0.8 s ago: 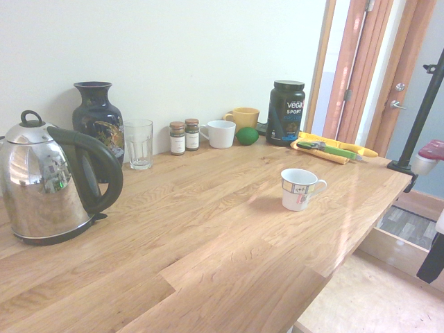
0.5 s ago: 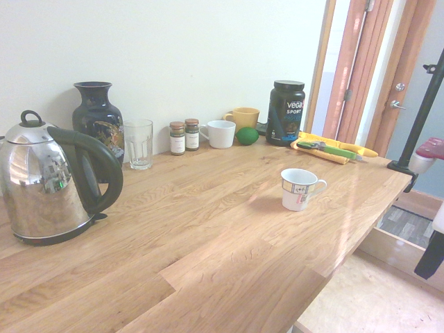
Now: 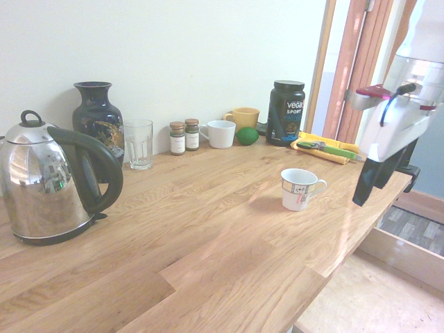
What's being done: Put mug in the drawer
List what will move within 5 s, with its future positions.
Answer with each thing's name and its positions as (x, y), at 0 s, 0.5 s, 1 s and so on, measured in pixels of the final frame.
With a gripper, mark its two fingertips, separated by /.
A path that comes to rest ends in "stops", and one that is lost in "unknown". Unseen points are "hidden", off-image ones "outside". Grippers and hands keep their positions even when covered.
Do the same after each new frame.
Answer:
white patterned mug: (300, 189) (300, 189) (300, 189) (305, 191) (306, 192) (307, 193) (308, 194) (320, 196) (336, 178) (382, 206) (431, 240)
robot gripper: (357, 204)/(378, 187) (322, 197)/(345, 183) (287, 191)/(312, 178) (284, 214)/(310, 199) (286, 215)/(311, 200) (290, 215)/(310, 202) (297, 214)/(308, 206) (302, 212)/(309, 207) (317, 192)/(324, 188) outside outside

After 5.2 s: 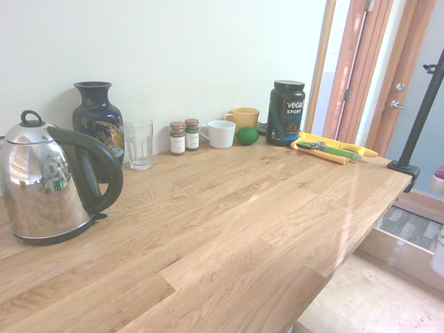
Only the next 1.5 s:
white patterned mug: (443, 254) (438, 293) (423, 306) (419, 305)
robot gripper: outside (437, 314)/(441, 308) (418, 319)/(422, 313) (412, 317)/(416, 311)

